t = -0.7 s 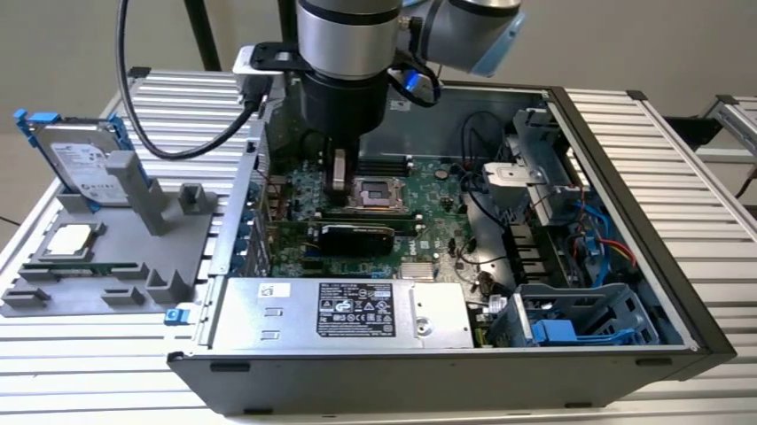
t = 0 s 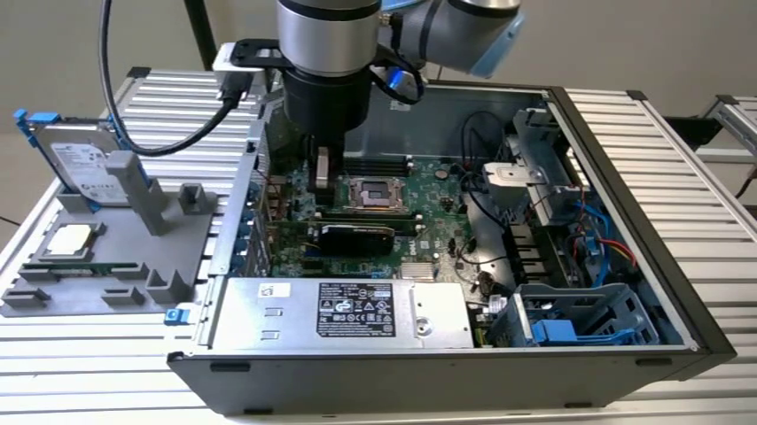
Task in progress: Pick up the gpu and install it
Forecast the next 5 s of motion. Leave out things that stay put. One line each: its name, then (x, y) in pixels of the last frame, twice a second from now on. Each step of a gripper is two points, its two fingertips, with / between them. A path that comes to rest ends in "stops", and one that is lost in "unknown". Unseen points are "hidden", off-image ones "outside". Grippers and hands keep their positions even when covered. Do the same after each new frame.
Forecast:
gripper: (322, 202)/(322, 202) (303, 202)/(303, 202) (293, 202)/(293, 202) (285, 202)/(285, 202) (279, 203)/(279, 203) (275, 203)/(275, 203) (273, 203)/(273, 203) stops

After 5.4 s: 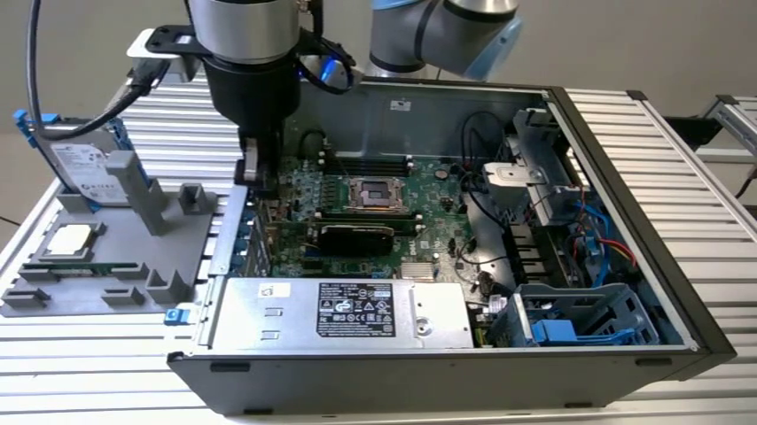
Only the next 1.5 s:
gripper: (274, 197)/(274, 197) (289, 197)/(289, 197) (309, 197)/(309, 197) (327, 197)/(327, 197)

